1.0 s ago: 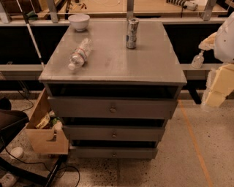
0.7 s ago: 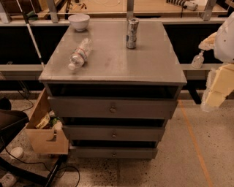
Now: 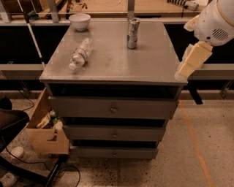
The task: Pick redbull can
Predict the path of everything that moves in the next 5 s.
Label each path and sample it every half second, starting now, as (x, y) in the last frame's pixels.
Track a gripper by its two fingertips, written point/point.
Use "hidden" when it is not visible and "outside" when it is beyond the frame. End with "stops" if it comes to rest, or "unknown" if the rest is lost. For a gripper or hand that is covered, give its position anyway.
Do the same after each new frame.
robot gripper: (178, 78)/(185, 27) (163, 52)/(180, 10) (154, 42)/(176, 6) (150, 40)/(173, 9) (145, 38)/(169, 12) (137, 39)/(161, 17) (129, 39)/(152, 22) (123, 38)/(144, 25) (121, 35)/(135, 26) (122, 33)/(129, 28) (123, 30)/(130, 25)

